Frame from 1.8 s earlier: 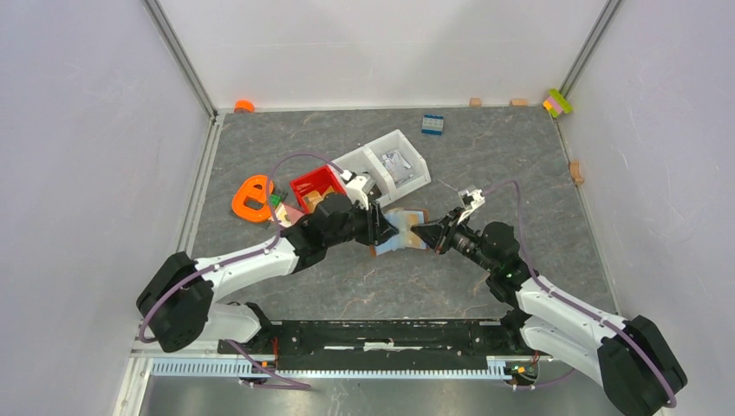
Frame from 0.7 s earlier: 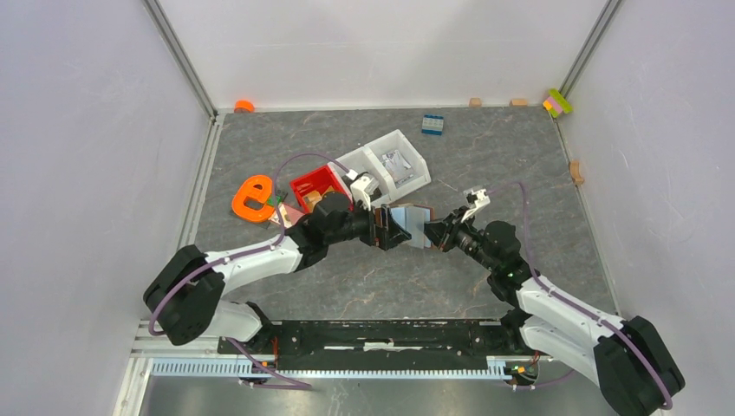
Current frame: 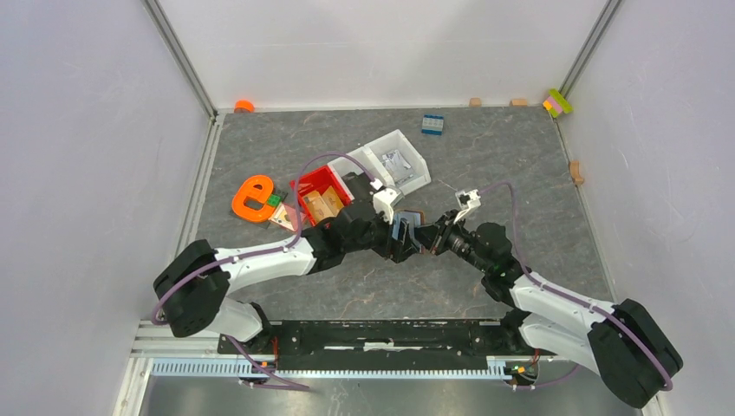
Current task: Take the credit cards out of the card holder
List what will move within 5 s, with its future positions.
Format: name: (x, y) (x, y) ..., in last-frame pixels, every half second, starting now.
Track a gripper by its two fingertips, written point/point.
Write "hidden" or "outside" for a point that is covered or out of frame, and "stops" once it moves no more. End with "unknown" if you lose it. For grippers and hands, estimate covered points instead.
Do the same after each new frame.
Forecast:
gold credit card with black stripe: hidden (416, 221) (414, 224) (415, 225) (417, 225) (414, 224) (408, 223) (404, 225) stops
robot's left gripper: (400, 236)/(418, 248) (386, 226)/(399, 230) (383, 223)/(397, 228) (376, 222)/(394, 227) (381, 209)/(398, 214) (394, 218)/(394, 218) stops

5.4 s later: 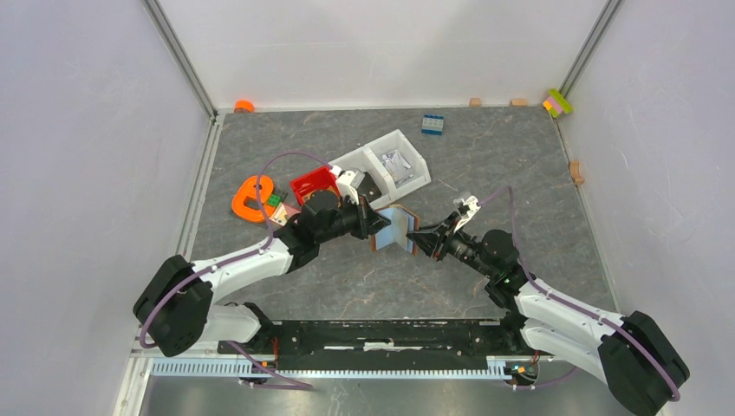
brown card holder with blue sleeves: (395, 229) (395, 228) (395, 227) (403, 231) (406, 231) (408, 230) (410, 230) (412, 231) (413, 232) (415, 231) (419, 229)
robot's left gripper: (388, 219)/(388, 219) (387, 217)/(387, 217) (391, 218)/(391, 218) (397, 223)/(397, 223) (393, 221)/(402, 224) (392, 214)/(405, 220) (398, 218)/(400, 219) (396, 220)/(396, 220) (394, 221)/(394, 221) (398, 219)/(398, 219) (400, 219)/(400, 219)
robot's right gripper: (407, 233)/(410, 230) (407, 231)/(409, 229) (410, 227)/(411, 226) (410, 231)/(413, 229) (414, 230)/(415, 229) (414, 229)/(415, 229) (415, 227)/(416, 227) (416, 227)/(421, 225) (429, 215)/(438, 212) (416, 222)/(418, 221) (421, 217)/(425, 213)

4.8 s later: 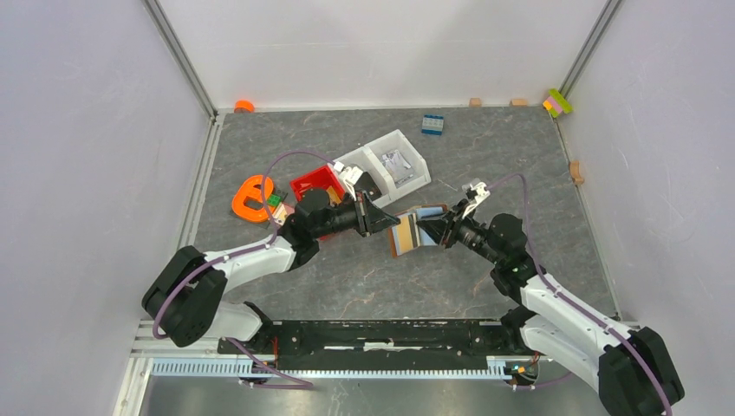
brown card holder with blue sleeves: (418, 230) (423, 228) (424, 229) (425, 232) (424, 231) (421, 229) (420, 229) (411, 224) (382, 206) (350, 192) (335, 189)
gold credit card with black stripe: (408, 233) (412, 233) (415, 235) (417, 236) (420, 233) (417, 231) (414, 232) (418, 227) (423, 222) (395, 216) (358, 212)
robot's left gripper: (399, 219)/(399, 219) (403, 219)/(403, 219) (405, 221)/(405, 221) (405, 221)/(405, 221) (405, 221)/(405, 221) (403, 220)/(403, 220) (402, 221)/(402, 221) (390, 211)/(390, 211) (369, 203)/(369, 203) (323, 196)/(323, 196) (312, 196)/(312, 196)
robot's right gripper: (418, 220)/(421, 218) (419, 221)/(422, 217) (422, 221)/(422, 221) (424, 220)/(424, 220) (430, 217)/(430, 217) (422, 226)/(424, 221) (419, 228)/(419, 227) (426, 220)/(426, 220) (436, 215)/(436, 215) (397, 216)/(397, 216) (357, 203)/(357, 203)

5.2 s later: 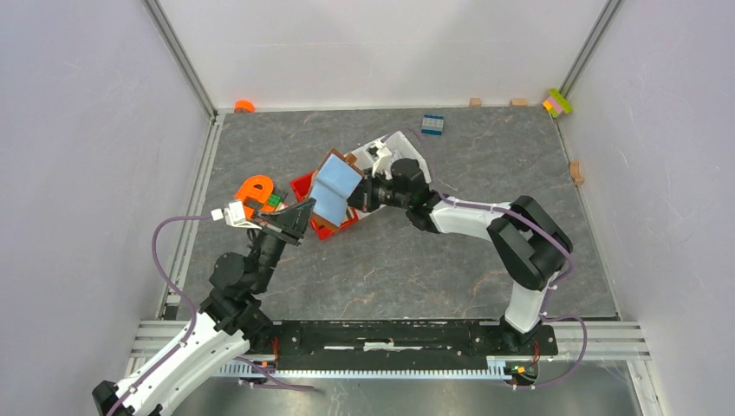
brown card holder with blue sleeves: (334, 190) (332, 190) (333, 192) (354, 203) (385, 219) (397, 225) (398, 224) (398, 225) (393, 231) (396, 238) (399, 245)
gold credit card with black stripe: (348, 210) hidden hidden (318, 208) (318, 208) (318, 208) (318, 208) (318, 208) hidden (318, 208) (318, 208)
robot's left gripper: (313, 197)/(313, 197) (311, 198)/(311, 198) (309, 198)/(309, 198) (325, 201)/(325, 201) (371, 215)/(371, 215) (377, 220)/(377, 220) (384, 220)/(384, 220) (386, 216)/(386, 216) (386, 217)/(386, 217) (395, 221)/(395, 221) (396, 234)/(403, 233)
robot's right gripper: (343, 200)/(343, 200) (322, 198)/(323, 197) (334, 199)/(341, 196) (390, 205)/(403, 199) (418, 216)/(443, 208) (421, 218)/(445, 209) (406, 222)/(428, 211) (399, 231)/(418, 218) (397, 231)/(403, 226) (398, 230)/(401, 228) (396, 237)/(405, 232)

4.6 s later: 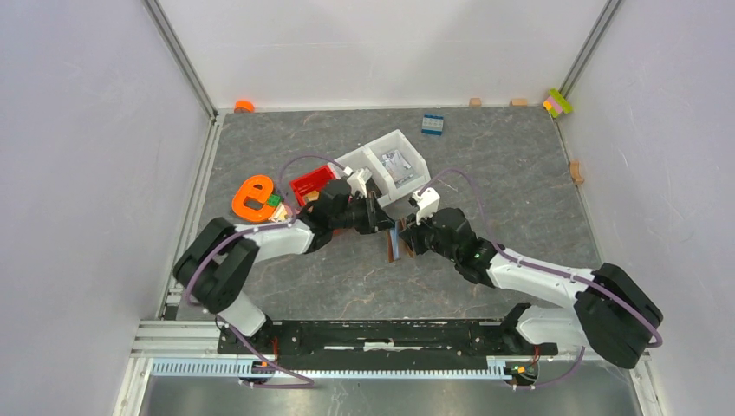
brown card holder with blue sleeves: (397, 240) (400, 247) (393, 250) (390, 255) (397, 250) (409, 239) (411, 239) (409, 237) (405, 233) stops
robot's left gripper: (397, 225)/(397, 225) (393, 235)/(402, 233) (378, 213)/(391, 212) (380, 216)/(382, 215) (379, 220)/(379, 220) (380, 220)/(380, 220) (382, 221)/(382, 221) (382, 222)/(382, 222) (382, 221)/(382, 221) (356, 208)/(356, 208) (296, 205)/(296, 205)
robot's right gripper: (400, 233)/(403, 231) (396, 237)/(405, 232) (386, 241)/(397, 234) (374, 255)/(383, 247) (373, 251)/(383, 245) (398, 232)/(408, 229) (416, 216)/(416, 216) (416, 231)/(416, 231) (418, 239)/(418, 239) (429, 230)/(429, 230) (468, 218)/(468, 218)

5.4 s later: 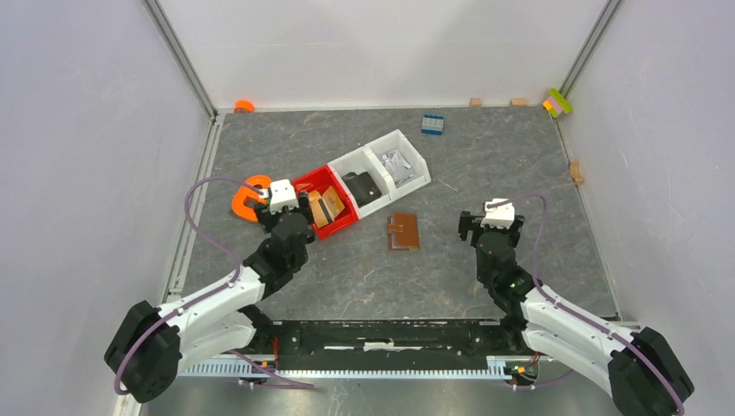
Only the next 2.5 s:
robot's left gripper: (270, 205)/(296, 198) (246, 216)/(277, 207) (242, 217)/(272, 208) (254, 202)/(281, 198) stops
robot's right gripper: (469, 214)/(503, 217) (509, 189)/(539, 194) (494, 204)/(525, 204) (497, 199)/(532, 202) stops

